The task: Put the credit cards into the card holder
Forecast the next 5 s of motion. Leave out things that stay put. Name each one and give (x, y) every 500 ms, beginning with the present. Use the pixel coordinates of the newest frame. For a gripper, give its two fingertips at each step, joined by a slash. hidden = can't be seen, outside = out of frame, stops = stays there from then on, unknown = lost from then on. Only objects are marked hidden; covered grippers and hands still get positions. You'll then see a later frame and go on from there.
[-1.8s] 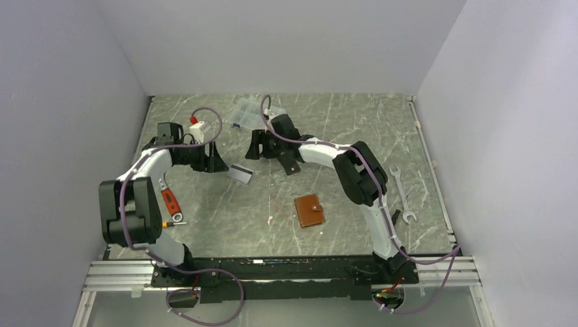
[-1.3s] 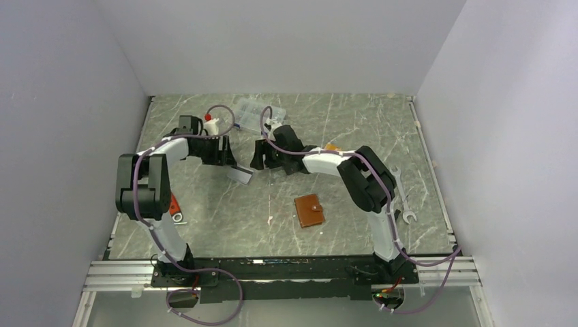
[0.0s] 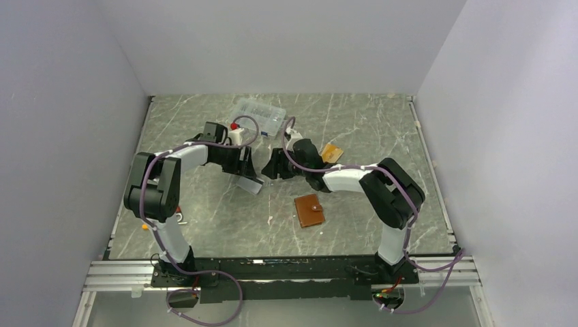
robot's left gripper: (244, 174)/(256, 176) (232, 157)/(243, 163) (230, 176)/(240, 183) (228, 176)/(237, 185) (231, 173)/(240, 188) (236, 170)/(244, 187) (241, 174)/(248, 191) stops
robot's right gripper: (262, 171)/(273, 170) (254, 165)/(264, 164) (252, 174)/(261, 173) (252, 182)/(261, 182) (256, 172)/(266, 173) (254, 174)/(262, 176) (254, 176)/(262, 177) (254, 177)/(261, 178) (256, 180)/(261, 181) (258, 182)/(261, 183) (263, 183)/(263, 183)

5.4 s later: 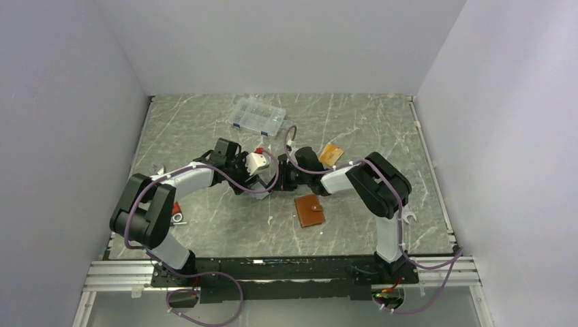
robot's left gripper: (243, 174)/(249, 187) (238, 175)/(245, 188) (238, 174)/(245, 186) (237, 164)/(245, 176) (241, 165)/(248, 176) (245, 170)/(249, 177) (244, 173)/(246, 175) (247, 175)/(247, 175) (247, 175)/(247, 175) (245, 175)/(248, 179) (243, 178)/(243, 181)
robot's right gripper: (267, 188)/(268, 188) (268, 189)/(269, 189) (270, 189)/(271, 189) (266, 184)/(266, 184) (263, 183)/(264, 183) (262, 181)/(262, 181) (262, 178)/(262, 178) (258, 177)/(261, 176) (253, 176)/(253, 176) stops

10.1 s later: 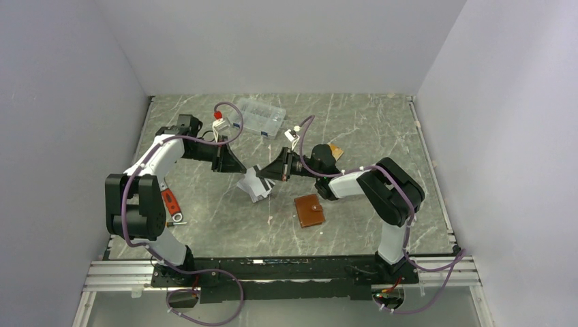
silver card with black stripe: (261, 183) (264, 189) (256, 172) (250, 164) (249, 161) (250, 161) (250, 160) (253, 167) (254, 167) (253, 165) (250, 163)
robot's left gripper: (245, 169)/(245, 169) (243, 163)/(243, 163) (242, 175)/(244, 181) (247, 175)/(249, 180) (248, 175)/(249, 176) (244, 175)/(244, 175) (236, 165)/(236, 165) (232, 159)/(232, 159) (243, 167)/(246, 174) (249, 174)/(249, 174) (245, 170)/(245, 170)
robot's right gripper: (257, 174)/(257, 174) (258, 180)/(259, 180) (260, 165)/(260, 165) (251, 156)/(251, 156) (251, 154)/(251, 154) (253, 156)/(253, 156) (256, 163)/(256, 163) (258, 173)/(258, 173) stops

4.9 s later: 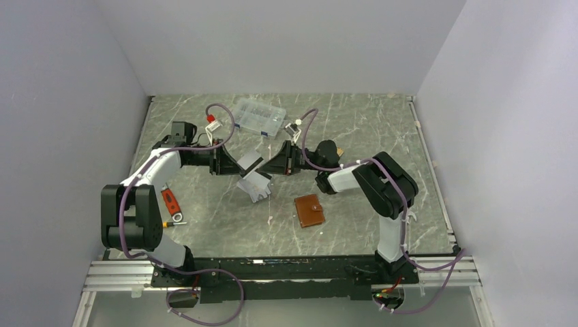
silver card with black stripe: (258, 180) (258, 180) (260, 180) (280, 187) (294, 197) (306, 208) (312, 213) hidden hidden hidden hidden
silver card with black stripe: (250, 163) (249, 162) (249, 162) (247, 201) (247, 212) stops
robot's left gripper: (245, 171)/(245, 171) (244, 170)/(244, 170) (244, 169)/(244, 169) (247, 172)/(247, 172) (262, 181)/(264, 183) (283, 192)/(286, 198) (290, 186)/(294, 191) (295, 192)/(298, 197) (300, 191)/(305, 201) (303, 196)/(306, 204) (306, 203)/(307, 205)
robot's right gripper: (258, 170)/(258, 170) (259, 171)/(259, 171) (262, 173)/(262, 173) (284, 187)/(284, 187) (305, 184)/(305, 184) (312, 208)/(312, 208) (316, 210)/(316, 210) (322, 208)/(322, 208) (328, 211)/(329, 211) (332, 212)/(332, 212) (333, 210)/(333, 210)

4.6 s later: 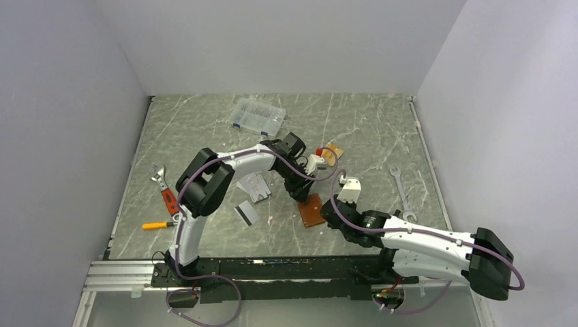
silver card with black stripe: hidden hidden (327, 207) (316, 217) (306, 220) (300, 224) (294, 225) (290, 227) (286, 226) (281, 225) (278, 224)
brown leather card holder: (312, 210) (315, 214) (314, 217) (307, 222) (297, 219) (290, 219) (284, 220) (280, 220) (274, 220) (268, 220) (262, 214)
robot's left gripper: (304, 198)/(307, 204) (306, 205)/(306, 206) (302, 208)/(302, 208) (300, 208)/(300, 208) (291, 200)/(292, 202) (280, 194)/(284, 200) (281, 204)/(290, 212) (279, 208)/(287, 215) (276, 205)/(283, 211) (269, 209)/(274, 214) (256, 207)/(260, 211)
robot's right gripper: (332, 212)/(332, 212) (334, 210)/(334, 210) (329, 208)/(329, 208) (313, 214)/(313, 214) (306, 217)/(306, 217) (301, 220)/(301, 220) (294, 221)/(295, 221) (292, 222)/(292, 222) (287, 222)/(288, 222) (282, 222)/(283, 222) (279, 223)/(279, 223)

